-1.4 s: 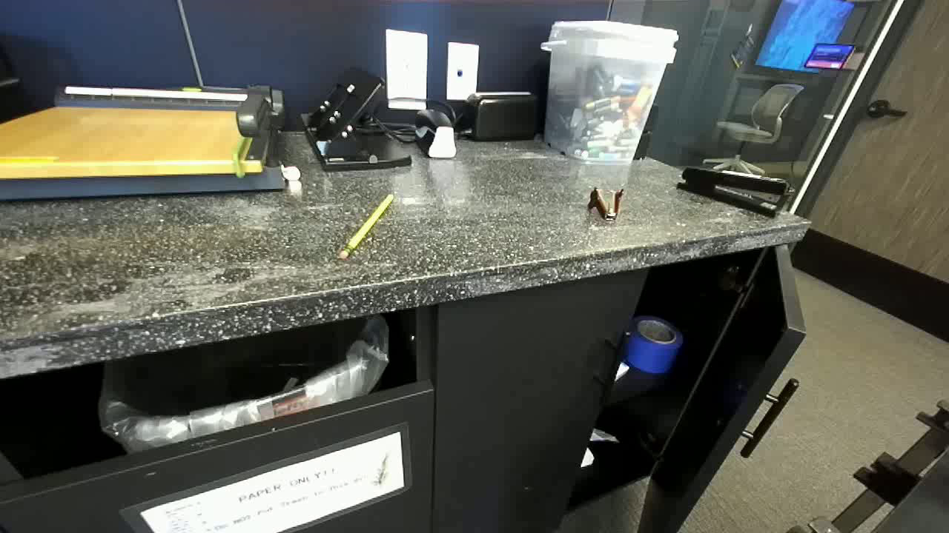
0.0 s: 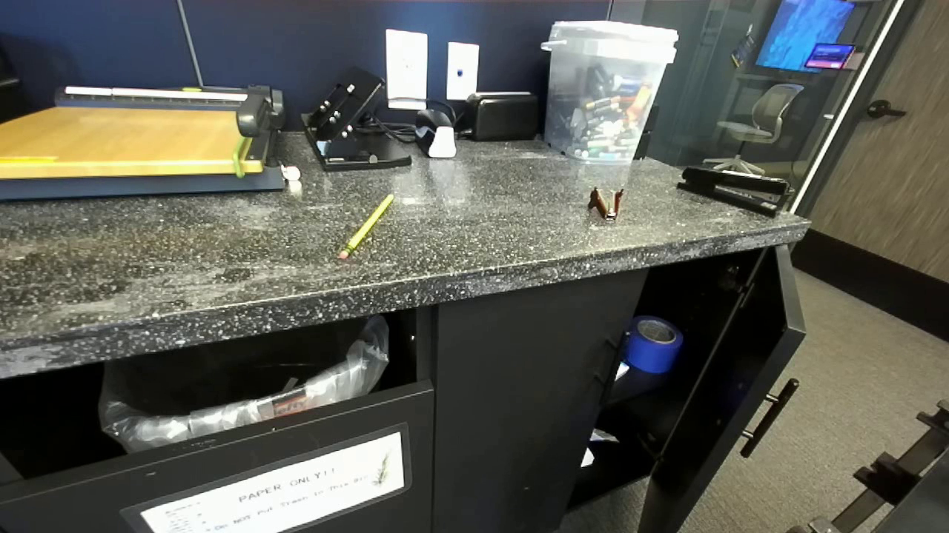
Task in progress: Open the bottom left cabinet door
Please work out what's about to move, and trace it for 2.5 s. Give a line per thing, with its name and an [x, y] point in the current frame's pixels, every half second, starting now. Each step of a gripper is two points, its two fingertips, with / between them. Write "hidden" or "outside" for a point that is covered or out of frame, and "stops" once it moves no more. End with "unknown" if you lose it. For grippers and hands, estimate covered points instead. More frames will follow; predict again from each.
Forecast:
black robot gripper: outside outside [744, 287]/[823, 280] [672, 352]/[744, 345] [616, 370]/[678, 364] [589, 363]/[647, 361]

